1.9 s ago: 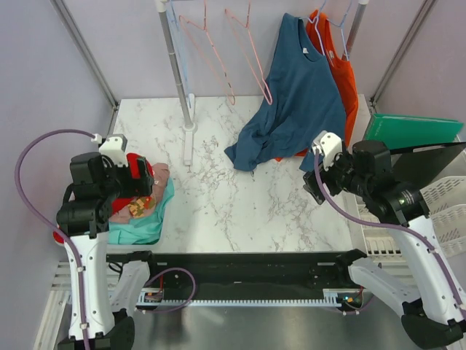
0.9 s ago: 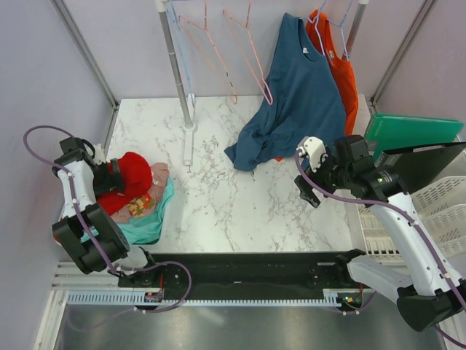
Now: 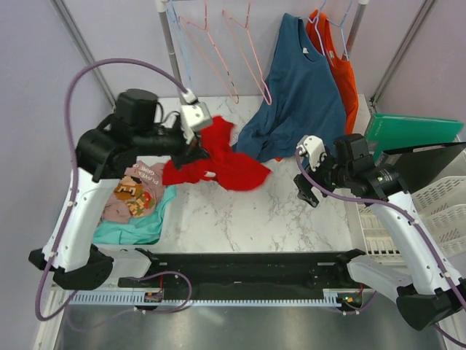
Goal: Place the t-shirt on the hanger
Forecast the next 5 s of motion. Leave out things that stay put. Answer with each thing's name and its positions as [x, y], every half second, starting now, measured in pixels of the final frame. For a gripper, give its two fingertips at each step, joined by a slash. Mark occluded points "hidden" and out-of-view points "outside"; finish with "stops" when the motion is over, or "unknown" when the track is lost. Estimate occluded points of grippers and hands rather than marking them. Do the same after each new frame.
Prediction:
red t-shirt: [217, 162] [212, 215] [231, 225] [244, 231] [244, 231] [244, 231] [247, 205] [251, 180] [251, 196] [251, 214] [251, 215]
left gripper: [208, 156]/[206, 152] [205, 182]/[208, 178] [202, 203]/[198, 186] [201, 222]/[192, 195] [207, 230]/[206, 207] [211, 235]/[217, 216] [205, 192]/[209, 180] [200, 149]/[201, 144] [204, 171]/[205, 166] [208, 197]/[210, 193] [199, 204]/[210, 194]
right gripper: [315, 206]/[299, 190] [314, 209]/[297, 192] [303, 209]/[286, 199] [288, 214]/[272, 206] [285, 229]/[273, 216] [282, 242]/[274, 225] [287, 195]/[283, 184] [292, 147]/[292, 142] [287, 165]/[286, 160] [280, 187]/[278, 183] [287, 193]/[274, 183]

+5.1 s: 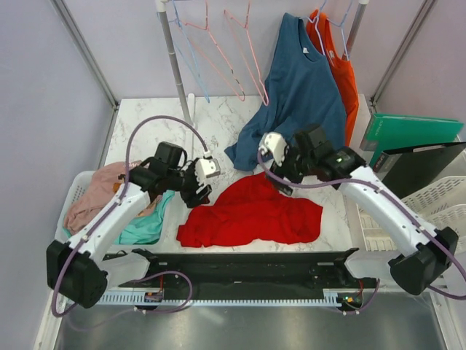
pink wire hanger: [247, 50] [247, 50] [247, 49] [253, 42] [272, 54] [279, 137] [265, 191] [260, 198] [264, 198] [263, 200] [282, 206]
left gripper: [197, 206]/[210, 194] [203, 171]/[183, 142] [206, 170]/[186, 144] [205, 170]/[187, 145] [206, 174]/[190, 148] [212, 190]/[200, 160] [225, 211]/[224, 179] [234, 206]/[235, 194] [236, 205]/[236, 201] [237, 210]/[237, 205] [218, 219]/[220, 211]
right gripper: [290, 195]/[273, 182] [280, 114]/[272, 90] [255, 89]/[248, 68] [265, 76]/[262, 65] [290, 89]/[288, 83] [315, 168]/[314, 164] [306, 206]/[307, 202] [295, 218]/[301, 198] [277, 207]/[279, 189] [273, 193]/[272, 188] [287, 203]/[287, 199]

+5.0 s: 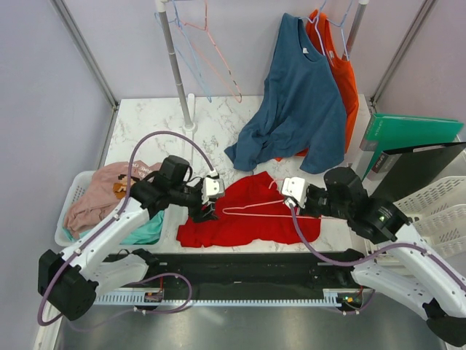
pink wire hanger: [284, 206] [288, 211] [288, 207] [278, 196] [270, 194] [264, 192] [256, 192] [252, 195] [247, 196] [245, 205] [245, 207]
left gripper: [216, 219]/[218, 211] [217, 229]/[221, 221] [221, 204]/[223, 200] [220, 197]/[222, 193] [220, 198]/[222, 194] [221, 198]/[224, 194] [226, 195]/[227, 192] [236, 194]/[236, 190] [242, 191]/[242, 188] [237, 199]/[237, 195] [236, 200]/[236, 196]
right gripper: [288, 204]/[288, 200] [295, 211]/[295, 206] [289, 206]/[289, 202] [279, 196]/[279, 192] [272, 194]/[272, 189] [264, 190]/[264, 186] [259, 187]/[259, 183] [254, 188]/[254, 184] [253, 190]/[251, 185] [271, 207]/[258, 196] [289, 213]/[274, 204]

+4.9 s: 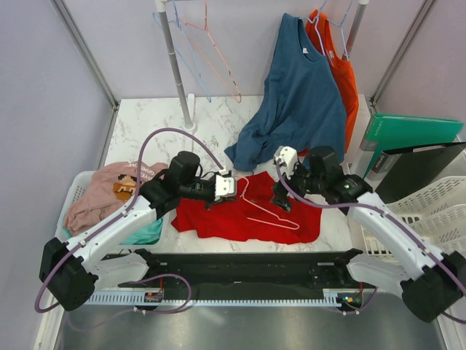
red t-shirt: [248, 211] [248, 211] [248, 210] [247, 209] [248, 208] [250, 206] [250, 205] [251, 203] [251, 200] [252, 196] [259, 199]
pink wire hanger: [245, 206] [245, 208] [238, 199] [231, 190] [233, 192] [247, 185] [249, 183] [251, 181] [256, 175] [259, 169] [262, 172]
left gripper: [236, 200]/[236, 196] [236, 200]/[236, 197] [228, 194]/[227, 191] [218, 188]/[217, 184] [218, 191]/[217, 187] [234, 184]/[234, 180] [237, 182]/[236, 178] [235, 179]/[234, 175] [227, 179]/[222, 167] [226, 175]/[219, 152] [236, 174]/[233, 160]
right gripper: [288, 211]/[272, 200] [291, 220]/[279, 215] [294, 211]/[285, 207] [296, 200]/[292, 196] [296, 197]/[293, 194] [288, 192]/[285, 188] [286, 191]/[282, 188] [287, 191]/[276, 188] [288, 186]/[281, 183] [288, 180]/[285, 177] [296, 184]/[293, 181]

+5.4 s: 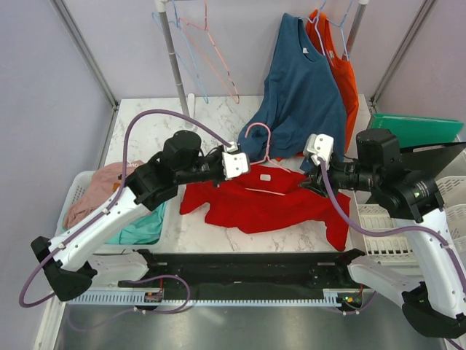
red t-shirt: [266, 201] [261, 200] [270, 208] [277, 213] [279, 198] [283, 152] [281, 122] [273, 146] [272, 162] [281, 169] [282, 171]
pink wire hanger: [265, 175] [263, 175] [277, 185] [287, 193] [299, 172] [292, 100] [278, 57] [284, 116] [289, 154] [294, 167] [294, 165]
blue t-shirt: [295, 106] [295, 106] [295, 106] [295, 106] [295, 106] [295, 106] [295, 106] [295, 102] [296, 100] [298, 98] [299, 96]
left gripper: [245, 174]/[244, 167] [242, 177]/[242, 171] [259, 178]/[262, 169] [271, 176]/[274, 160] [237, 165]/[229, 128] [228, 157]/[213, 123] [224, 155]/[205, 123] [221, 175]/[206, 145] [231, 184]/[220, 158] [255, 179]/[248, 161] [256, 182]/[249, 164]
right gripper: [303, 187]/[299, 184] [326, 208]/[301, 195] [315, 208]/[304, 201] [309, 213]/[306, 209] [319, 196]/[317, 192] [312, 113]/[309, 109] [301, 52]/[298, 47] [300, 120]/[297, 116] [304, 168]/[299, 163] [314, 191]/[304, 184] [322, 162]/[318, 156]

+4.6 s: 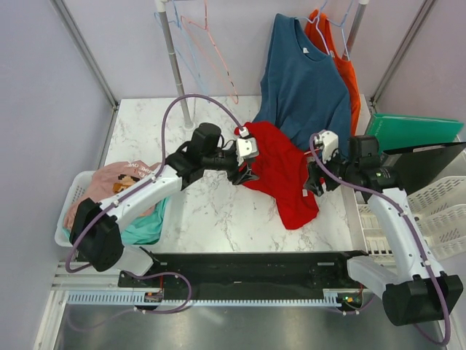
red t-shirt: [282, 171] [282, 171] [282, 171] [282, 171] [282, 171] [282, 171] [278, 172] [280, 183] [283, 196] [283, 200] [280, 195]
pink wire hanger: [295, 168] [294, 164] [295, 163] [295, 163] [295, 163] [295, 163] [291, 167] [287, 182] [287, 193] [287, 195] [287, 188]
left gripper: [258, 178]/[252, 162] [256, 182]/[249, 165] [256, 182]/[249, 165] [256, 184]/[249, 166] [256, 186]/[248, 168] [253, 186]/[247, 167] [249, 187]/[242, 170] [256, 187]/[251, 173] [261, 193]/[261, 183] [262, 189]/[264, 183] [254, 176]/[255, 170]
right gripper: [316, 195]/[305, 187] [322, 156]/[320, 151] [324, 152]/[322, 147] [322, 160]/[320, 155] [318, 160]/[317, 155] [321, 158]/[319, 153] [316, 153]/[314, 149] [306, 162]/[303, 158] [296, 177]/[294, 173] [293, 181]/[290, 177] [295, 171]/[292, 167]

